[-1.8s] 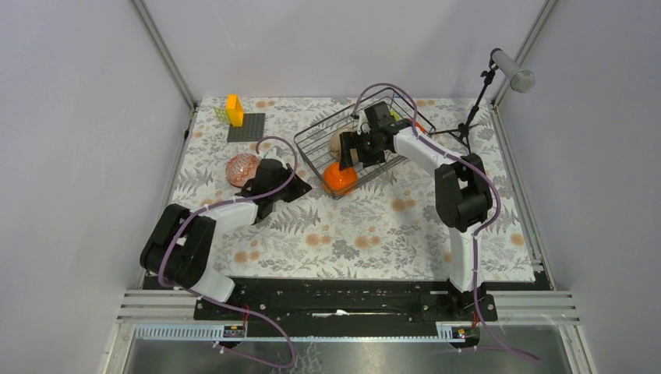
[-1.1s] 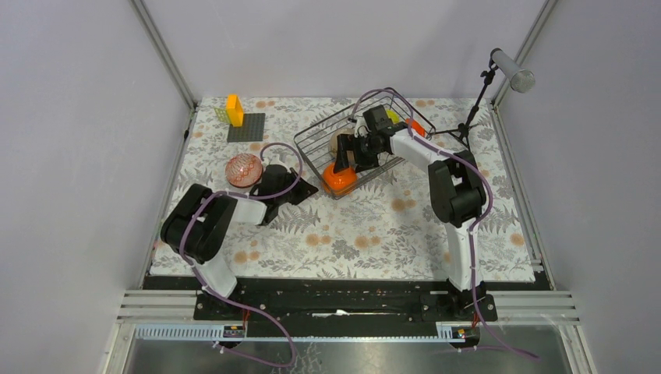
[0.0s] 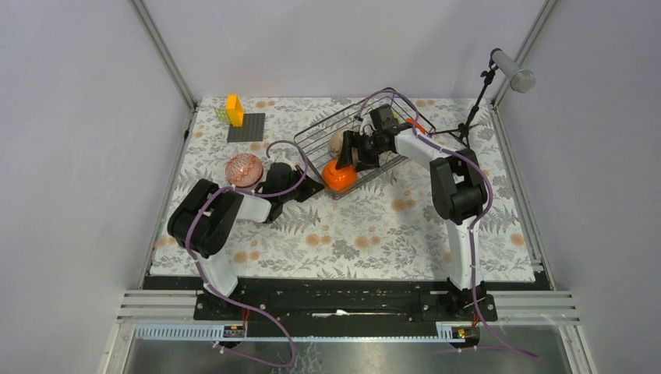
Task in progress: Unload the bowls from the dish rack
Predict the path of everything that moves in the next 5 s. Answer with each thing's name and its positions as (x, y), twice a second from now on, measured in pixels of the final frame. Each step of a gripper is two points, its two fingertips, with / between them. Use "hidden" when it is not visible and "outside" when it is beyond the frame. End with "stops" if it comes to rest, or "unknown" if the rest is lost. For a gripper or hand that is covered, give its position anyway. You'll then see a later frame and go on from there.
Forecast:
orange bowl with white inside: (340, 176) (344, 173) (345, 164) (343, 148) (332, 133) (326, 130) (320, 132) (311, 137) (302, 142) hidden (263, 205)
robot's left gripper: (323, 186)/(323, 186) (318, 181)/(318, 181) (306, 175)/(306, 175) (296, 171)/(311, 162) (306, 145)/(311, 137) (308, 143)/(311, 135) (311, 135)/(311, 132) (313, 133)/(313, 133) (295, 138)/(295, 138) (283, 167)/(283, 167) (280, 197)/(281, 197)
robot's right gripper: (337, 168)/(355, 170) (343, 164)/(360, 165) (345, 156)/(362, 157) (346, 137)/(363, 139) (341, 124)/(353, 129) (339, 120)/(347, 125) (338, 121)/(345, 127) (337, 120)/(344, 126) (342, 126)/(356, 131) (353, 129)/(374, 131) (357, 136)/(379, 137)

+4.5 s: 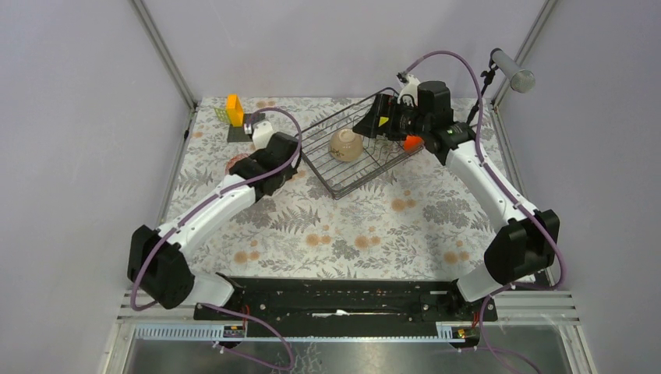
beige bowl: (346, 145) (346, 145) (346, 145) (346, 145) (346, 145) (346, 147) (346, 150) (342, 162) (340, 164) stops
robot's left gripper: (282, 170)/(282, 170) (280, 198)/(281, 198) (280, 200)/(290, 198) (282, 178)/(302, 172) (285, 173)/(306, 164) (284, 169)/(304, 161) (284, 169)/(304, 161) (289, 174)/(309, 166) (295, 173)/(315, 166) (298, 171)/(315, 162) (306, 168)/(318, 162)
robot's right gripper: (354, 129)/(375, 131) (357, 137)/(380, 138) (357, 147)/(381, 146) (342, 145)/(366, 142) (342, 133)/(364, 130) (344, 126)/(355, 124) (341, 130)/(350, 130) (334, 148)/(350, 146) (338, 148)/(363, 146) (336, 157)/(359, 161) (332, 155)/(353, 161)

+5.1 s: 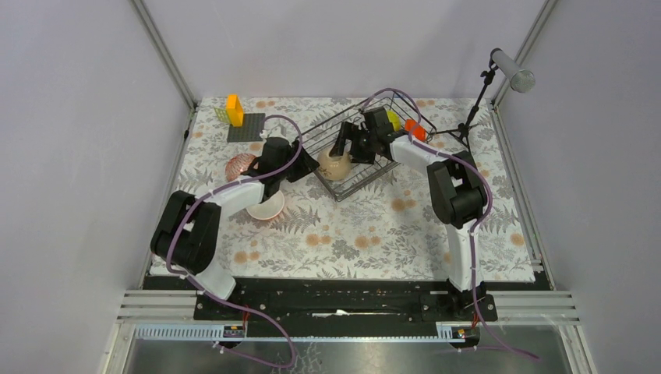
beige bowl: (335, 163) (331, 162) (331, 162) (333, 162) (339, 161) (343, 158) (346, 137) (340, 118) (337, 113) stops
red-orange bowl: (415, 131) (417, 134) (418, 136) (419, 139) (415, 151) stops
yellow-green bowl: (388, 123) (391, 125) (392, 126) (393, 128) (392, 135) stops
robot's left gripper: (308, 169)/(318, 163) (315, 161)/(315, 161) (315, 161)/(315, 161) (314, 161)/(315, 161) (309, 165)/(312, 163) (296, 165)/(307, 159) (292, 157)/(310, 146) (304, 132)/(312, 121) (315, 128)/(316, 118) (323, 123)/(320, 116) (326, 116)/(324, 115)
robot's right gripper: (331, 155)/(352, 161) (330, 154)/(349, 162) (327, 155)/(344, 165) (331, 154)/(349, 162) (336, 151)/(354, 157) (342, 149)/(359, 155) (346, 130)/(362, 139) (351, 104)/(358, 116) (351, 100)/(353, 113) stops

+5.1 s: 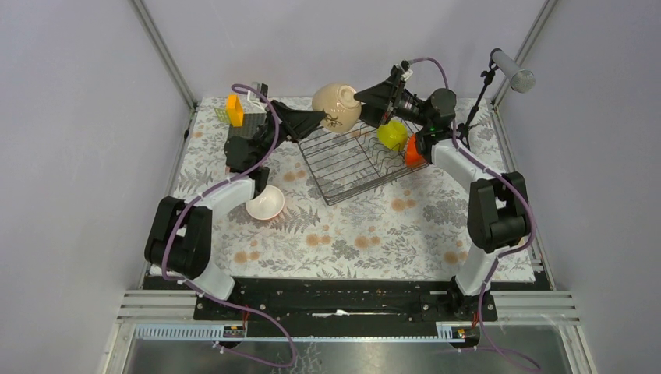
beige bowl: (337, 107) (340, 102) (340, 108) (310, 138) (243, 178) (209, 201) (212, 215) stops
robot's left gripper: (327, 112)/(325, 111) (331, 106)/(330, 105) (336, 108)/(336, 108) (317, 132)/(318, 132) (248, 160)/(249, 159) (212, 189)/(213, 188) (223, 206)/(226, 201) (217, 198)/(225, 185) (260, 172)/(272, 157) (307, 173)/(320, 169) (325, 177)/(334, 175)
robot's right gripper: (353, 97)/(348, 110) (357, 92)/(348, 107) (355, 97)/(345, 114) (348, 110)/(350, 124) (355, 121)/(370, 129) (363, 123)/(382, 128) (366, 125)/(386, 129) (374, 129)/(397, 133) (386, 131)/(416, 132) (399, 134)/(429, 135) (401, 143)/(429, 143)

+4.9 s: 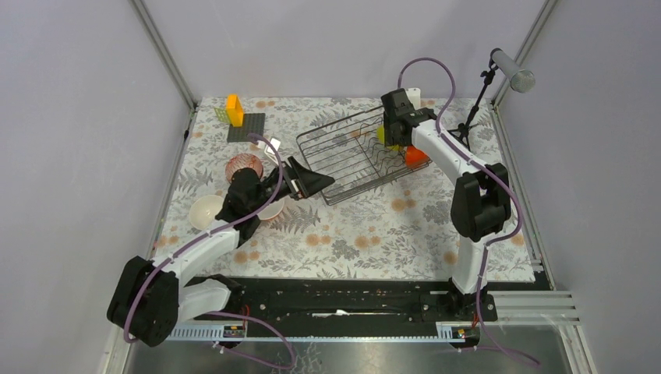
red-orange bowl: (416, 153) (416, 153) (416, 153) (414, 151) (409, 144) (406, 171) (400, 200) (411, 199) (422, 197) stops
robot's right gripper: (399, 142)/(427, 141) (406, 143)/(432, 144) (408, 148)/(428, 150) (408, 143)/(428, 143) (399, 128)/(422, 128) (398, 166)/(419, 170) (399, 202)/(416, 211) (409, 192)/(422, 203) (417, 191)/(435, 209) (425, 198)/(439, 211) (434, 206)/(438, 210)

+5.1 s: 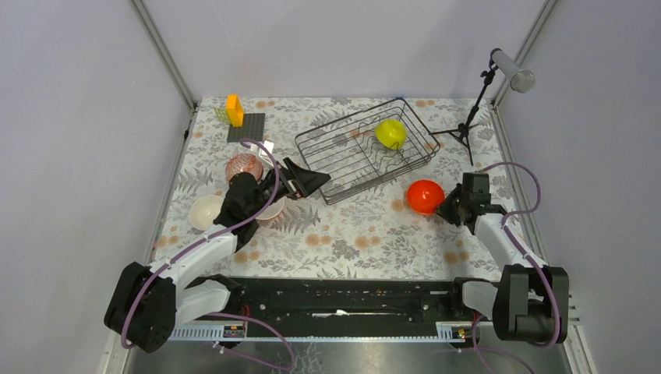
red-orange bowl: (426, 196) (433, 196) (442, 196) stops
robot's left gripper: (319, 177)/(330, 175) (319, 177)/(330, 175) (318, 179)/(330, 177) (308, 182)/(324, 177) (295, 184)/(314, 175) stops
robot's right gripper: (435, 208)/(438, 211) (446, 207)/(448, 208) (455, 194)/(470, 211) (430, 148)/(456, 158) (386, 129)/(412, 131) (378, 129)/(404, 125) (377, 136)/(401, 125) (374, 135)/(397, 124) (379, 138)/(402, 127) (387, 135)/(405, 127) (390, 123)/(408, 116)

